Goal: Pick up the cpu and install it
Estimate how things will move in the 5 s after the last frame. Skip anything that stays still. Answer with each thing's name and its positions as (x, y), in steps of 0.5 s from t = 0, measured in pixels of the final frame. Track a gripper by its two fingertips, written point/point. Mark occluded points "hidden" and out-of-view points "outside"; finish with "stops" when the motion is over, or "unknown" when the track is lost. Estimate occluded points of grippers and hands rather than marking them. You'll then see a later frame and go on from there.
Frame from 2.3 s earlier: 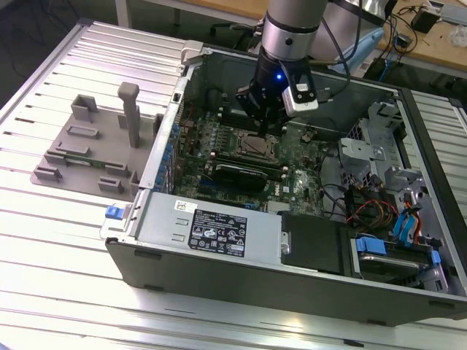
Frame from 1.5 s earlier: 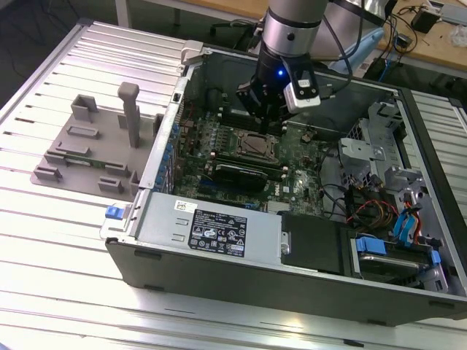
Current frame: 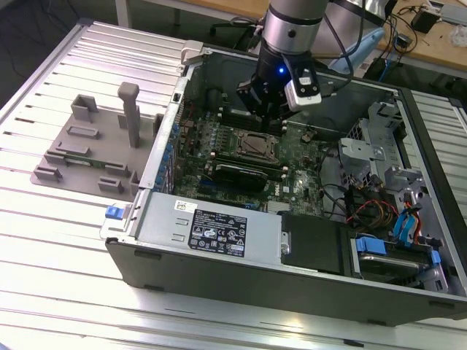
black robot gripper: (261, 133)/(265, 133) (262, 130)/(266, 131) (263, 127)/(267, 128) (264, 125)/(268, 125) (263, 126)/(267, 127) (262, 130)/(266, 131) (261, 134)/(265, 134) (261, 137)/(264, 138) (260, 141)/(264, 141) (259, 144)/(263, 144) (258, 146)/(262, 147)

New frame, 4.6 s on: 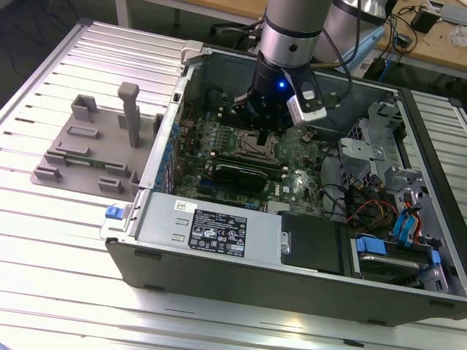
black robot gripper: (259, 144)/(263, 145) (258, 146)/(262, 147) (258, 147)/(262, 148) (257, 148)/(261, 149) (256, 149)/(259, 150) (253, 150)/(257, 151) (251, 151)/(255, 152) (249, 153)/(252, 153) (246, 154)/(250, 155) (243, 154)/(247, 155) (239, 156)/(242, 156)

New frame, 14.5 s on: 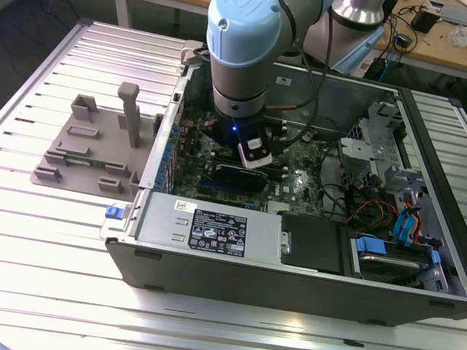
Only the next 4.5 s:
black robot gripper: (235, 155)/(239, 156) (234, 155)/(238, 156) (234, 154)/(238, 155) (234, 154)/(238, 155) (238, 154)/(242, 154) (242, 153)/(245, 154) (245, 153)/(249, 154) (249, 153)/(253, 154) (254, 151)/(258, 152) (257, 150)/(260, 151)

